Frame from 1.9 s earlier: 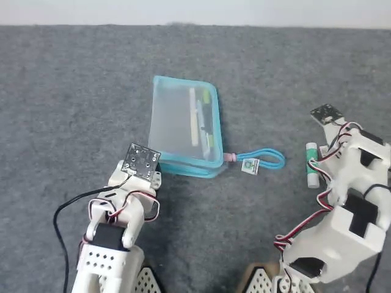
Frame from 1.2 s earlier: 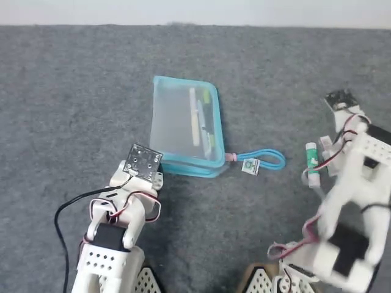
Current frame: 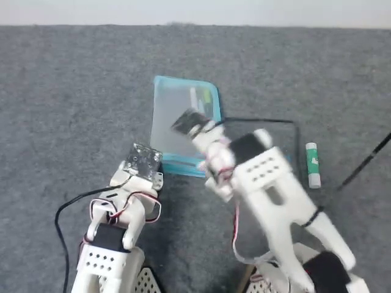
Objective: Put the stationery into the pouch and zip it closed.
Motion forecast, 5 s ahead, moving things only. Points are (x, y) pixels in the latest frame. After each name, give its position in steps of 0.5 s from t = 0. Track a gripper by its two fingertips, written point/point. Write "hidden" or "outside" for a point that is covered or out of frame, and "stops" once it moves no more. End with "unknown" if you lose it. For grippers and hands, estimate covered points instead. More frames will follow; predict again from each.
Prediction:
translucent blue zipper pouch: (187, 127) (187, 127) (186, 127) (184, 126) (183, 125) (182, 123) stops
pink eraser: (211, 170) (288, 167) (271, 159) (242, 167) (212, 175) (194, 180) hidden hidden hidden (238, 201) (238, 201)
cream pen: (195, 117) (196, 117) (195, 117) (194, 116) (193, 116) (192, 116) hidden hidden hidden (186, 110) (186, 110)
light blue pen: (204, 129) (205, 129) (203, 129) (202, 128) (201, 127) (200, 127) hidden hidden hidden (197, 118) (197, 118)
lime green pen: (210, 118) (210, 118) (208, 118) (207, 117) (206, 117) (205, 117) hidden hidden hidden (200, 110) (200, 110)
left gripper: (152, 157)/(156, 158) (152, 157)/(156, 158) (145, 156)/(155, 159) (144, 155)/(153, 157) (142, 154)/(151, 155) (142, 153)/(152, 154) (145, 152)/(155, 153) (148, 151)/(158, 152) stops
right gripper: (211, 178)/(219, 169) (287, 175)/(296, 167) (269, 167)/(279, 162) (240, 175)/(250, 168) (212, 183)/(220, 175) (193, 180)/(201, 171) (189, 160)/(197, 152) (190, 149)/(198, 141) (212, 172)/(220, 163) (235, 196)/(241, 184) (244, 206)/(251, 193)

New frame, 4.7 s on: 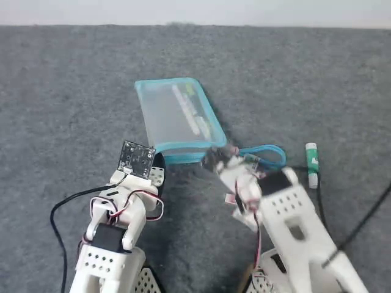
translucent blue zipper pouch: (180, 121) (180, 121) (180, 121) (180, 121) (180, 121) (180, 121) (180, 121) (180, 121) (180, 121) (178, 121) (169, 118)
pink eraser: (238, 201) (238, 201) (239, 201) (239, 201) (239, 201) (239, 201) (241, 195) (245, 178) hidden hidden hidden
left gripper: (148, 152)/(159, 153) (148, 153)/(159, 154) (148, 153)/(159, 155) (148, 154)/(158, 156) (148, 154)/(158, 156) (148, 154)/(158, 156) (148, 154)/(158, 156) (148, 154)/(158, 156) (148, 154)/(158, 156) (150, 155)/(160, 157) (159, 156)/(167, 159)
right gripper: (244, 205)/(250, 193) (245, 206)/(251, 192) (246, 207)/(252, 192) (247, 208)/(253, 192) (245, 208)/(251, 192) (243, 207)/(247, 197) (243, 203)/(249, 193) (238, 183)/(247, 176) (211, 168)/(220, 161) (187, 152)/(196, 145) (181, 131)/(192, 123)

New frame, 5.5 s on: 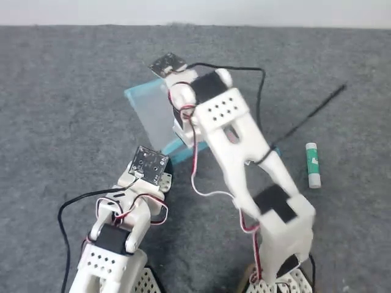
translucent blue zipper pouch: (173, 118) (176, 122) (178, 126) (178, 126) (178, 126) (178, 126) (178, 126) (181, 125) (183, 124) (184, 124) (178, 121)
green and white glue stick: (313, 165) (313, 165) (313, 165) (313, 165) (312, 161) (312, 161) (312, 161) (281, 171) (242, 182) (211, 192) hidden
light blue pen: hidden hidden (195, 125) (195, 125) (195, 125) (195, 125) (195, 125) (197, 124) (200, 122) (203, 121) hidden
left gripper: (159, 156)/(167, 159) (152, 157)/(159, 159) (145, 157)/(152, 159) (145, 157)/(152, 159) (145, 157)/(152, 159) (145, 157)/(152, 159) (145, 157)/(152, 159) (149, 157)/(156, 159) (154, 156)/(161, 159) (157, 156)/(165, 159) (157, 156)/(165, 159)
right gripper: (180, 122)/(194, 114) (246, 147)/(262, 140) (312, 172)/(330, 166) (310, 172)/(326, 168) (309, 169)/(321, 165) (307, 166)/(321, 161) (309, 169)/(321, 164) (281, 179)/(291, 173) (247, 192)/(254, 183) (216, 197)/(223, 187) (204, 174)/(211, 165)

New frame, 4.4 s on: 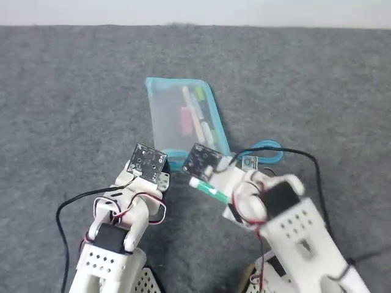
translucent blue zipper pouch: (186, 124) (179, 122) (173, 120) (166, 118) (171, 119) (175, 120) (177, 121) (174, 120) (174, 120) (174, 120) (167, 119)
pink eraser: (186, 121) (180, 119) (173, 118) (167, 116) (169, 112) (172, 108) (173, 106) (170, 103) (166, 99) (164, 97) (154, 96)
green and white glue stick: (211, 192) hidden hidden hidden hidden (186, 128) (186, 128) (181, 120) (163, 109) (149, 102) (142, 101)
cream pen: (194, 115) hidden hidden hidden hidden (183, 110) (183, 110) (182, 110) (178, 110) (175, 110) (167, 110)
light blue pen: (203, 121) hidden hidden hidden hidden (191, 115) (191, 115) (190, 114) (185, 114) (181, 114) (174, 112)
lime green pen: (207, 115) hidden hidden hidden hidden (195, 109) (195, 109) (194, 108) (190, 107) (186, 108) (179, 107)
right gripper: (219, 201)/(225, 191) (206, 179)/(213, 169) (193, 156)/(202, 147) (181, 133)/(191, 125) (196, 152)/(207, 143) (210, 172)/(224, 160) (213, 170)/(226, 159) (208, 152)/(218, 143) (211, 149)/(221, 141) (214, 152)/(224, 144) (210, 150)/(218, 143)

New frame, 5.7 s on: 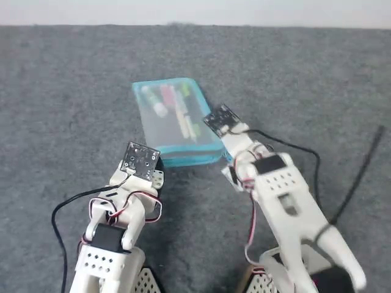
translucent blue zipper pouch: (178, 121) (183, 125) (185, 125) (184, 125) (182, 123) (183, 123) (198, 129) (196, 130) (187, 132) stops
pink eraser: (168, 97) (178, 98) (180, 98) (180, 98) (177, 98) (176, 98) (205, 106) (204, 107) (194, 105) stops
green and white glue stick: (154, 101) (165, 101) (167, 101) (166, 101) (163, 101) (162, 101) (190, 106) (188, 105) (178, 104) stops
cream pen: (180, 112) (188, 115) (189, 115) (189, 115) (187, 114) (187, 113) (210, 122) (205, 124) (194, 123) stops
light blue pen: (186, 116) (194, 120) (196, 120) (196, 120) (194, 119) (194, 117) (214, 126) (210, 127) (199, 128) stops
lime green pen: (191, 110) (200, 114) (202, 115) (202, 114) (200, 113) (200, 112) (221, 122) (217, 124) (208, 125) stops
left gripper: (152, 154)/(159, 157) (152, 155)/(160, 157) (152, 155)/(160, 157) (152, 155)/(160, 157) (152, 155)/(160, 157) (152, 155)/(159, 157) (151, 155)/(159, 157) (146, 156)/(154, 158) (140, 157)/(148, 159) stops
right gripper: (227, 158)/(233, 153) (227, 167)/(233, 162) (220, 165)/(230, 157) (219, 161)/(229, 154) (222, 158)/(229, 153) (229, 159)/(235, 155) (220, 173)/(225, 168) (228, 174)/(235, 169) (228, 176)/(239, 168) (222, 178)/(234, 169) (218, 170)/(230, 162)

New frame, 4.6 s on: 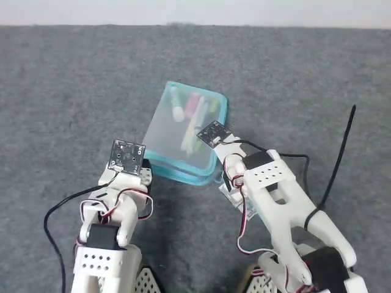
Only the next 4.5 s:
translucent blue zipper pouch: (186, 132) (186, 132) (186, 132) (189, 132) (193, 135) (195, 137) (190, 135) (187, 133) (184, 132) (182, 131)
pink eraser: (192, 105) (192, 105) (192, 105) (195, 106) (203, 112) (207, 115) (198, 109) (194, 107) (191, 106) (188, 105)
green and white glue stick: (176, 104) (176, 104) (177, 104) (180, 105) (188, 109) (192, 110) (183, 107) (178, 105) (175, 104) (172, 104)
cream pen: (192, 123) (192, 123) (193, 123) (197, 124) (202, 130) (204, 133) (198, 128) (195, 126) (192, 124) (190, 123)
light blue pen: (197, 129) (197, 129) (198, 129) (201, 129) (206, 135) (209, 138) (203, 133) (199, 130) (197, 129) (195, 127)
lime green pen: (206, 125) (206, 126) (207, 127) (210, 127) (214, 134) (216, 137) (210, 131) (207, 128) (205, 127) (202, 125)
right gripper: (221, 179)/(233, 170) (218, 170)/(228, 163) (215, 171)/(221, 166) (205, 180)/(210, 175) (180, 192)/(184, 186) (176, 199)/(182, 188) (210, 204)/(228, 164) (212, 199)/(231, 155) (205, 193)/(221, 150) (197, 186)/(211, 146)

